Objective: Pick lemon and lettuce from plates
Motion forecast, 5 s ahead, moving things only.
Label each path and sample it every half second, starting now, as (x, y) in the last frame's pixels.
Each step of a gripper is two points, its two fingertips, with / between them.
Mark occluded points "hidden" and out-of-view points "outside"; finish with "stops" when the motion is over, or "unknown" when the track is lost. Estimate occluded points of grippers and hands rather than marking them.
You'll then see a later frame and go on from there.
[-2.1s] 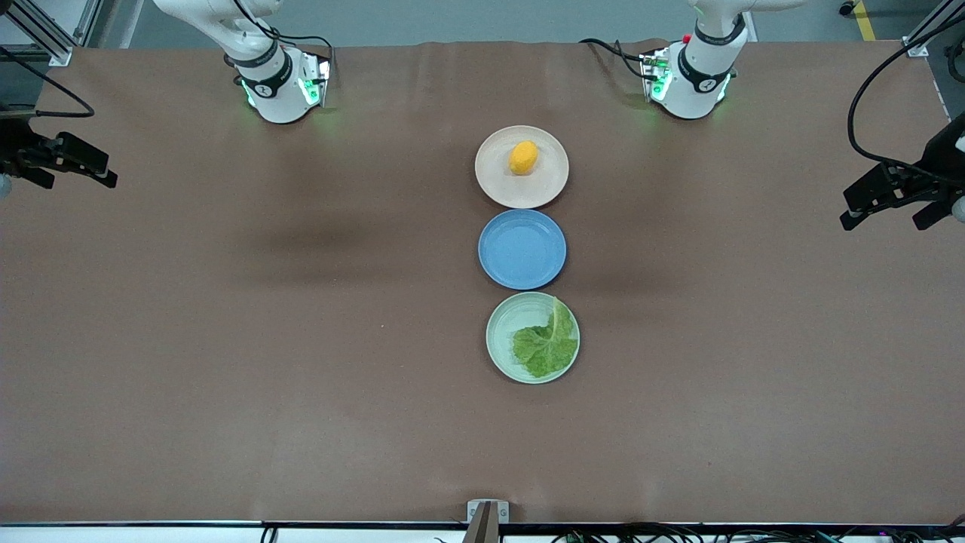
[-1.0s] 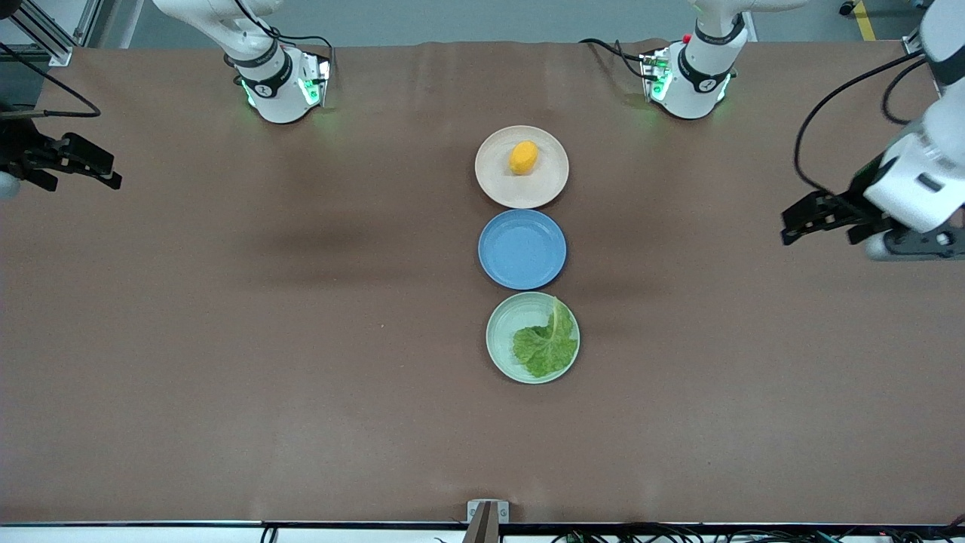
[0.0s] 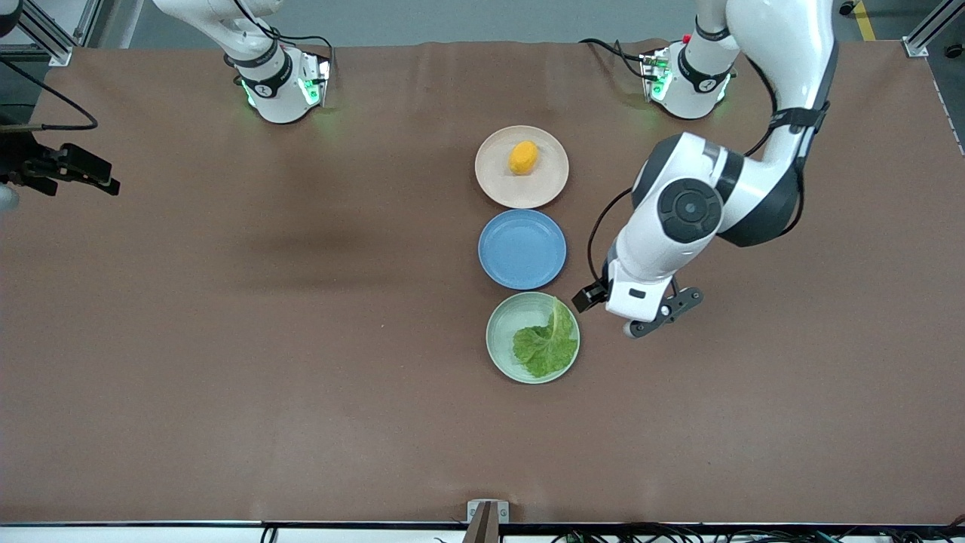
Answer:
yellow lemon: (523, 157) (523, 157) (523, 157) (523, 157) (523, 157) (523, 157) (522, 158) (517, 162) (511, 166) (430, 207) (344, 249)
green lettuce leaf: (547, 344) (547, 344) (547, 344) (547, 344) (547, 344) (547, 342) (547, 341) (589, 337) (634, 334) (654, 318) (672, 303)
robot's left gripper: (584, 305)/(625, 282) (546, 341)/(571, 309) (527, 352)/(541, 317) (530, 352)/(544, 317) (532, 347)/(542, 322) (534, 341)/(538, 331) (533, 340)/(534, 338) (535, 353)/(535, 350) (622, 334)/(622, 331) (673, 296)/(674, 293) (680, 288)/(680, 286)
robot's right gripper: (58, 191)/(116, 190) (100, 199)/(155, 203) (205, 186)/(254, 200) (344, 151)/(387, 171) (461, 126)/(498, 144) (500, 143)/(532, 160) (511, 148)/(539, 164) (515, 154)/(534, 165) (503, 159)/(524, 171) (428, 195)/(453, 203) (328, 246)/(354, 250)

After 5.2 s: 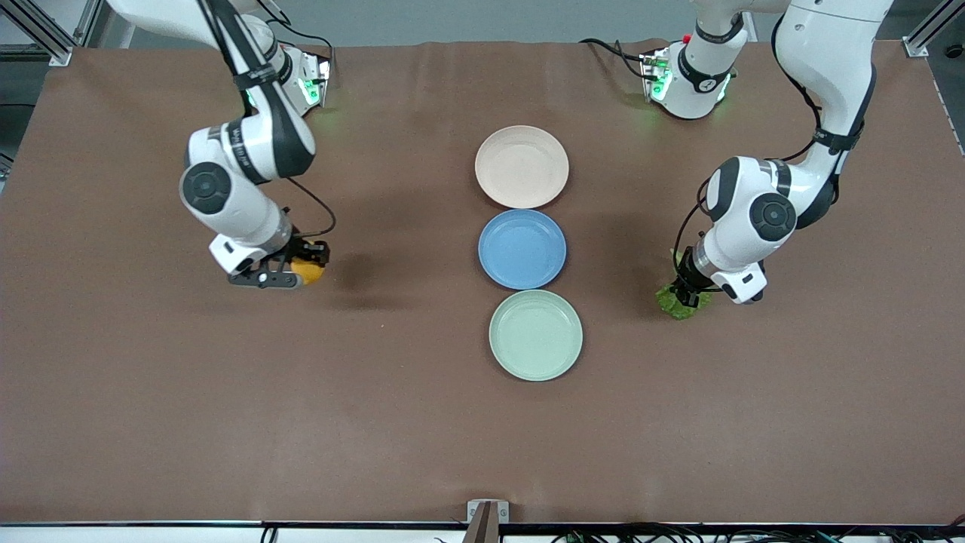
yellow lemon: (306, 268) (282, 277) (269, 281) stops
robot's left gripper: (675, 291)/(675, 289) (673, 300)/(674, 287) (685, 317)/(689, 280) (677, 316)/(705, 291) (690, 284)/(735, 281) (738, 231)/(791, 230) (770, 205)/(829, 203) (812, 203)/(875, 200) (828, 203)/(892, 202) stops
robot's right gripper: (295, 261)/(322, 263) (249, 278)/(275, 276) (258, 280)/(283, 277) (253, 280)/(283, 277) (237, 281)/(277, 276) (160, 269)/(207, 267) (92, 245)/(145, 245) (56, 239)/(114, 239) (47, 232)/(105, 232) (48, 206)/(105, 206) (42, 197)/(101, 197)

